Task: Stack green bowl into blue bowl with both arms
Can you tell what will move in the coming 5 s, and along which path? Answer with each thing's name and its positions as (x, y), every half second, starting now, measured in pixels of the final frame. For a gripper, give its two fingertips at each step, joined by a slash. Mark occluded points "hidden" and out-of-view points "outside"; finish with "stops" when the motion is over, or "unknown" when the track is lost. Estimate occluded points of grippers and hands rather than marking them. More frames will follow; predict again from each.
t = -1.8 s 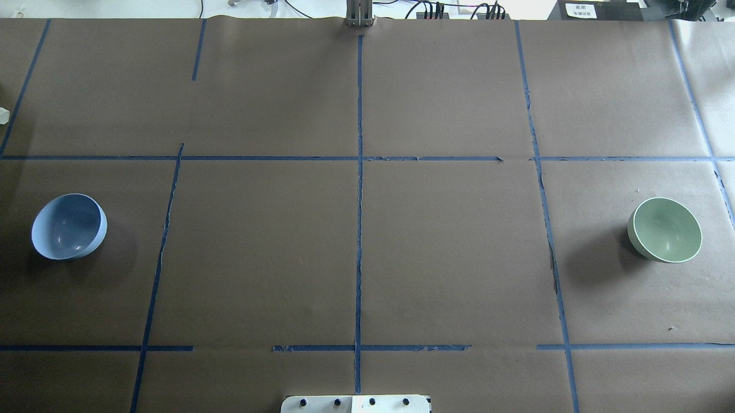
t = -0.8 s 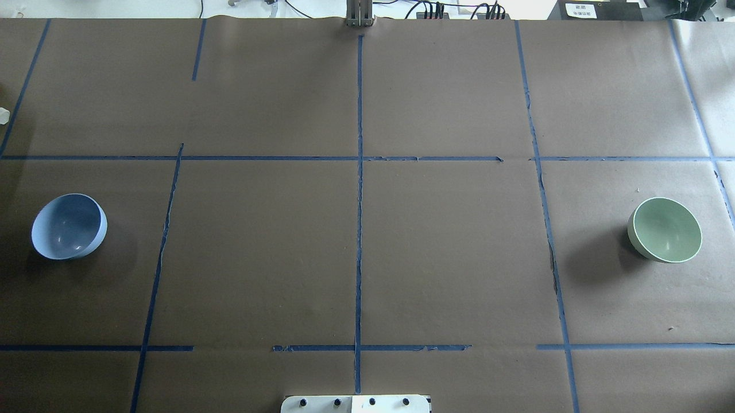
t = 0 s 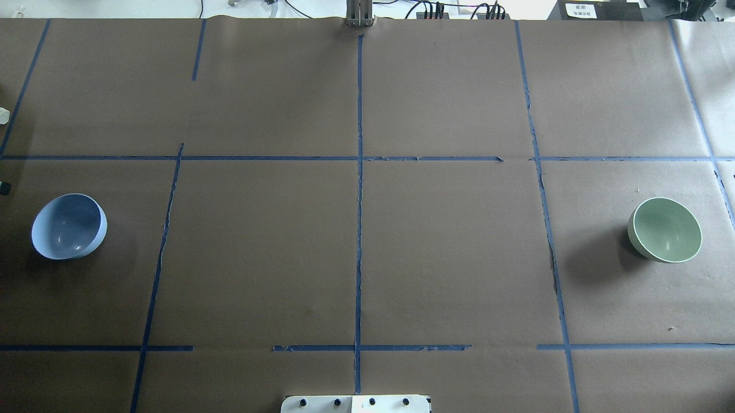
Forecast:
blue bowl: (69, 226) (69, 226) (75, 226) (106, 213) (253, 206) (309, 215) (351, 226) (364, 229) stops
robot's left gripper: outside/(9, 191) (17, 222)/(60, 225) (38, 228)/(59, 230) (76, 215)/(78, 215) (219, 205)/(221, 205) (326, 232)/(328, 232) (329, 237)/(332, 237) (306, 221)/(338, 216) (190, 185)/(235, 189) outside/(1, 172) outside
robot's right gripper: outside (734, 182)/outside (734, 181)/outside (734, 182)/outside (734, 183)/outside (733, 183)/outside (733, 183)/outside (733, 183)/outside (715, 177)/outside (689, 163)/(727, 157) (688, 175)/(727, 171)

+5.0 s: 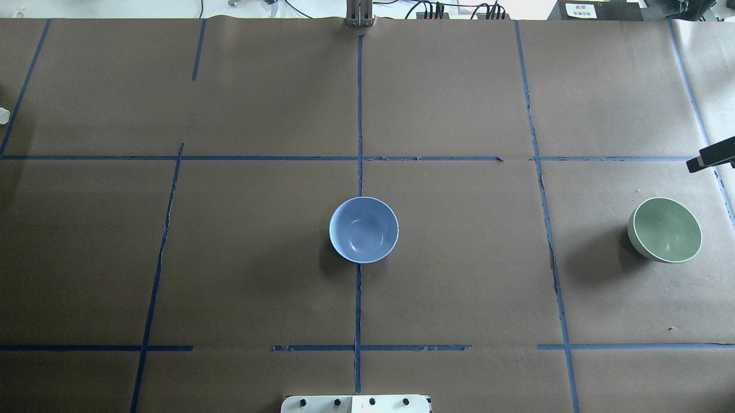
green bowl: (665, 229) (665, 229) (664, 229) (653, 223) (597, 194) (463, 179) (367, 208) (363, 224) stops
robot's right gripper: (688, 171)/(727, 167) (690, 219)/(728, 216) (677, 237)/(708, 233) (681, 236)/(685, 235) (625, 191)/(627, 191) (484, 184)/(486, 185) (394, 223)/(396, 223) (395, 232)/(397, 232) (386, 234)/(403, 239) (403, 186)/(447, 195) (525, 134)/(570, 132)

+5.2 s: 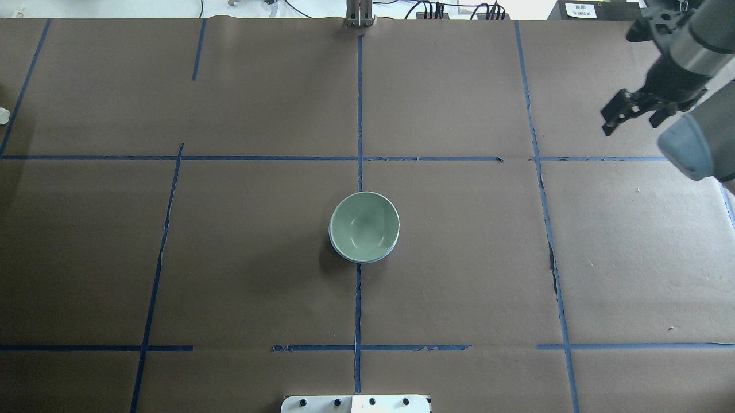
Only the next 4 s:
robot's right gripper: (605, 134)/(648, 126) outside outside outside stops

